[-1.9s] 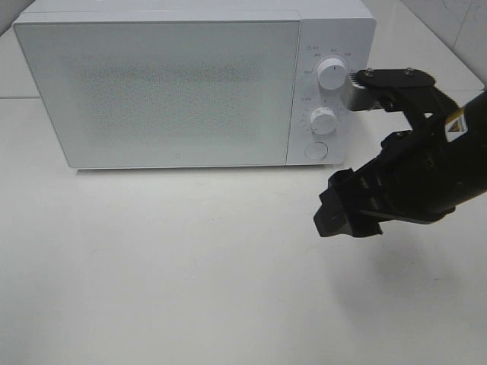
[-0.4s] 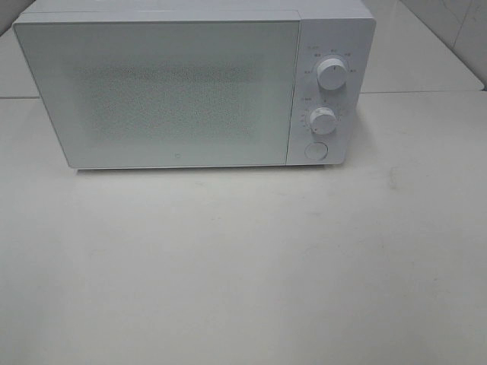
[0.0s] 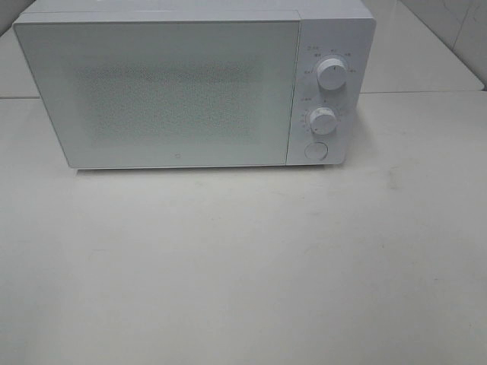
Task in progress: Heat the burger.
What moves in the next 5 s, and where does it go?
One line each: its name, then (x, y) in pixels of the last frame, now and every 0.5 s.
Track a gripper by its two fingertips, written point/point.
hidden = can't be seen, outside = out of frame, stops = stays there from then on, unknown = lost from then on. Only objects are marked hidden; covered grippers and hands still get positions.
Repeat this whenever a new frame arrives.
black robot gripper: outside outside outside outside outside (466, 95)/(470, 92) (422, 115)/(426, 112) (383, 140)/(388, 137) (355, 165)/(359, 162) (350, 180)/(355, 178) (356, 178)/(360, 179)

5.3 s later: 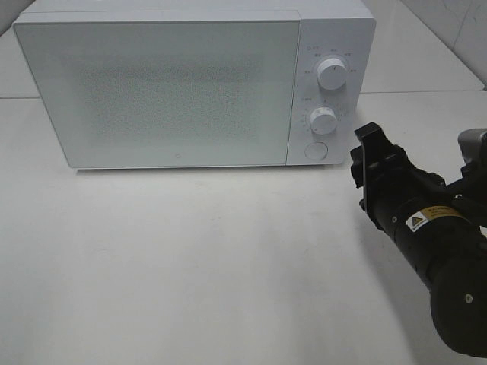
white microwave door: (163, 95) (163, 95) (163, 95) (163, 95) (163, 95) (163, 95) (163, 95) (160, 100) (143, 123) (127, 146) (111, 159)
black robot gripper: (365, 176)/(368, 180) (372, 177)/(373, 181) (360, 172)/(360, 177) (338, 162)/(338, 167) (324, 155)/(324, 159) (319, 151)/(319, 156) (318, 150)/(318, 154) (316, 149)/(316, 154) (315, 149)/(315, 153) (314, 148)/(314, 153) (318, 146)/(318, 151)

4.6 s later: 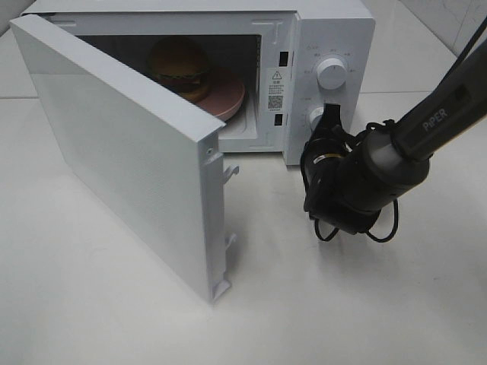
white microwave door: (124, 151) (108, 161) (102, 166) stops
black robot gripper: (314, 148)/(314, 153) (319, 146)/(319, 150) (311, 159)/(312, 163) (297, 178)/(302, 179) (285, 203)/(298, 201) (293, 214)/(307, 205) (312, 225)/(313, 206) (318, 214)/(310, 189) (313, 197)/(305, 169) (296, 186)/(288, 157) (271, 172)/(264, 145)

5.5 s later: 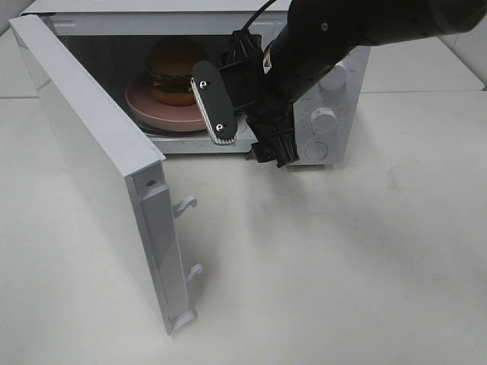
pink plate: (185, 98) (185, 98) (185, 98) (185, 98) (185, 98) (185, 99) (183, 101) (182, 103) (182, 106) (183, 109) (185, 118)
burger: (179, 71) (179, 71) (179, 71) (179, 71) (179, 71) (179, 72) (177, 74) (175, 76) (175, 78) (174, 80) (173, 86)
black robot gripper: (246, 158)/(240, 132) (228, 158)/(222, 130) (214, 146)/(209, 122) (199, 133)/(197, 113) (194, 130)/(193, 116) (190, 128)/(190, 119) (192, 131)/(191, 124) (193, 134)/(192, 128) (197, 136)/(196, 130) (204, 139)/(203, 133) (212, 149)/(210, 142)

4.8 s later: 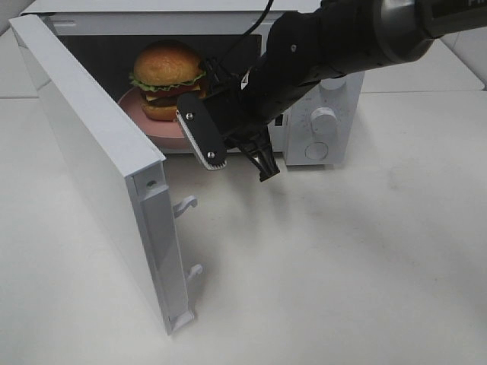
pink plate: (180, 113) (191, 125) (209, 133) (239, 147) (275, 161) (323, 174) (403, 175) (482, 161) (485, 163) (485, 169) hidden
burger: (170, 81) (179, 94) (197, 96) (226, 110) (256, 117) (298, 118) (374, 115) (461, 106) hidden hidden hidden
black robot gripper: (205, 143)/(204, 137) (221, 157)/(218, 151) (241, 168)/(238, 160) (275, 189)/(270, 180) (318, 218)/(311, 205) (367, 245)/(358, 226) (444, 251)/(435, 230) outside outside outside outside

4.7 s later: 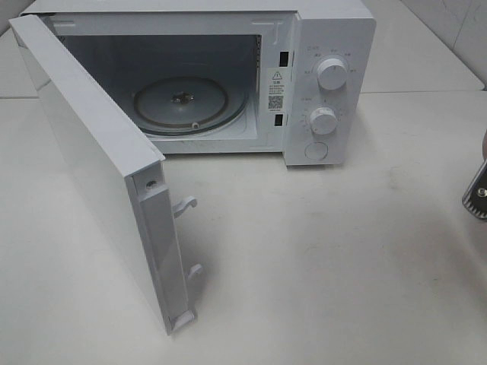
pink plate: (485, 175) hidden hidden hidden hidden (485, 257) stops
black robot gripper: outside outside (484, 268)/(481, 257) (479, 267)/(476, 254) (472, 267)/(467, 250) (469, 266)/(464, 246) (473, 266)/(472, 244) (476, 265)/(479, 242) outside outside outside

